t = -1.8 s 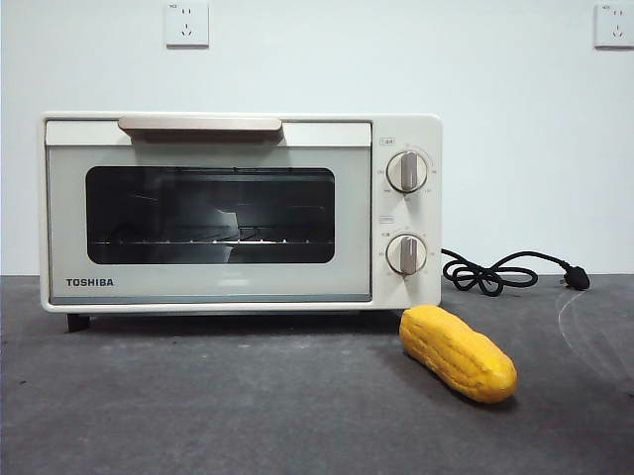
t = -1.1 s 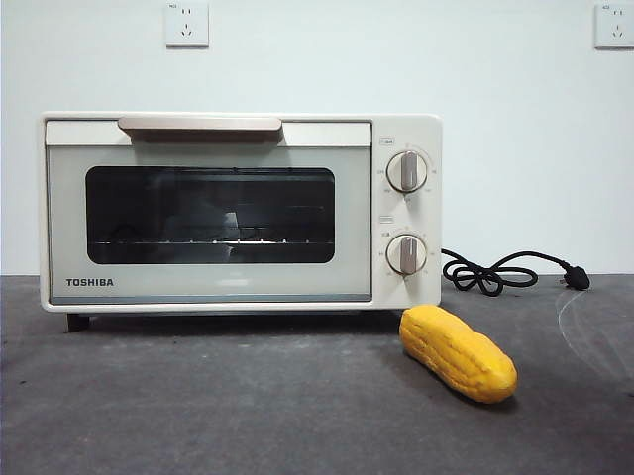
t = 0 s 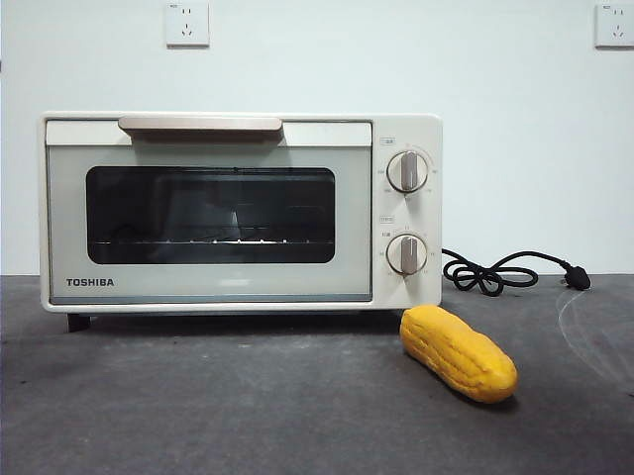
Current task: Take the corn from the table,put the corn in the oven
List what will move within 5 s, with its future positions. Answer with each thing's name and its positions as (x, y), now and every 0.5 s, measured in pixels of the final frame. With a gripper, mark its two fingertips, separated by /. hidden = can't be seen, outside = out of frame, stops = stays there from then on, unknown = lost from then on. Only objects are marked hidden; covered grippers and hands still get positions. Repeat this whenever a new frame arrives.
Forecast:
yellow corn cob: (459, 354) (459, 354) (459, 354) (459, 354) (459, 354) (458, 355) (438, 336) (374, 94) (420, 2) hidden hidden
oven door with glass window: (209, 210) (209, 210) (209, 210) (209, 210) (209, 210) (209, 210) (209, 210) (209, 210) (209, 210) (201, 278) (195, 332)
left gripper: outside outside (111, 97)/(116, 88) (113, 79)/(118, 69) (86, 75)/(92, 67) (90, 82)/(96, 74) (99, 70)/(104, 63) (149, 65)/(155, 1) (174, 115)/(178, 0) (121, 179)/(137, 3) (97, 161)/(113, 46)
right gripper: outside outside outside (385, 167)/(475, 202) (385, 304)/(482, 299) (411, 353)/(492, 341) (412, 335)/(452, 319) (343, 80)/(407, 80) outside outside outside

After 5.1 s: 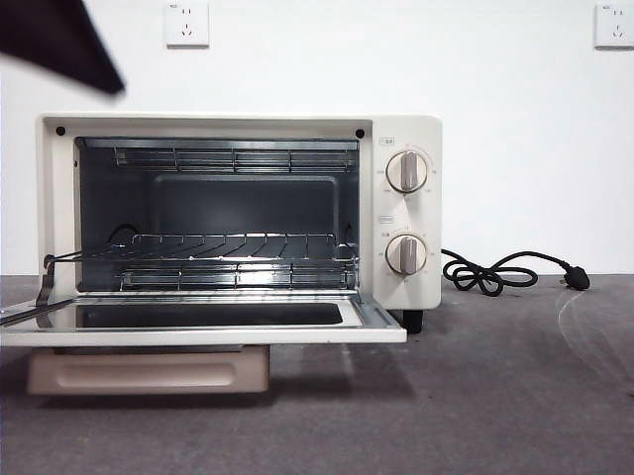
yellow corn cob: hidden (225, 22) (173, 134) (202, 201) (234, 223) (238, 229) stops
left gripper: (115, 93)/(122, 85) outside outside outside outside outside outside outside outside (57, 84)/(64, 76) outside
right gripper: outside outside (150, 190)/(170, 161) (195, 213)/(216, 185) (209, 230)/(246, 190) (185, 236)/(244, 172) (151, 206)/(223, 136) (155, 86)/(230, 27) outside outside outside

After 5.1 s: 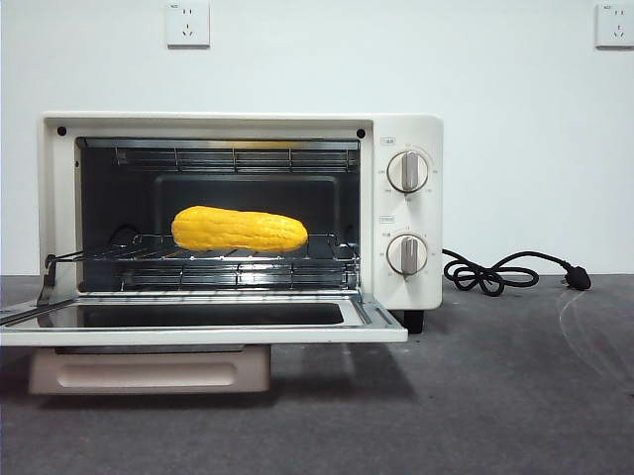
yellow corn cob: (239, 230) (239, 230) (239, 230) (239, 230) (239, 229) (245, 220) (252, 213) (253, 219) stops
oven door with glass window: (195, 332) (195, 332) (195, 332) (195, 332) (196, 329) (199, 275) (205, 210) (211, 210) stops
right gripper: outside (418, 1)/(425, 2) (420, 22)/(427, 26) (422, 30)/(429, 35) (422, 31)/(429, 36) (422, 30)/(429, 35) (423, 32)/(430, 37) (427, 37)/(434, 43) (434, 46)/(442, 51) stops

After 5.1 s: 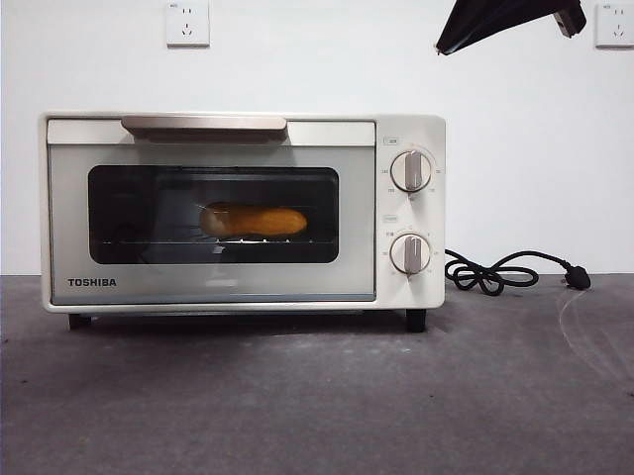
right gripper: (437, 48)/(445, 53) (447, 59)/(456, 65) (462, 71)/(471, 77) (465, 67)/(473, 73) (465, 67)/(473, 73) (465, 67)/(473, 73) (465, 67)/(473, 73) (465, 67)/(473, 73) (465, 67)/(473, 73) (465, 67)/(473, 73) (475, 60)/(483, 65)

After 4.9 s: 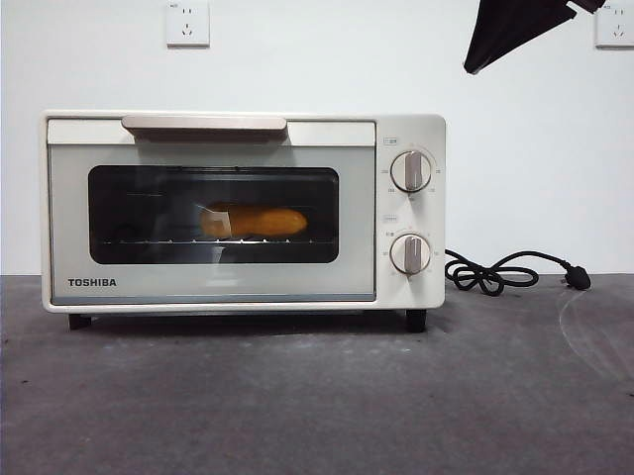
right gripper: (465, 67)/(473, 73) (499, 41)/(507, 47) outside outside outside outside outside outside outside outside outside

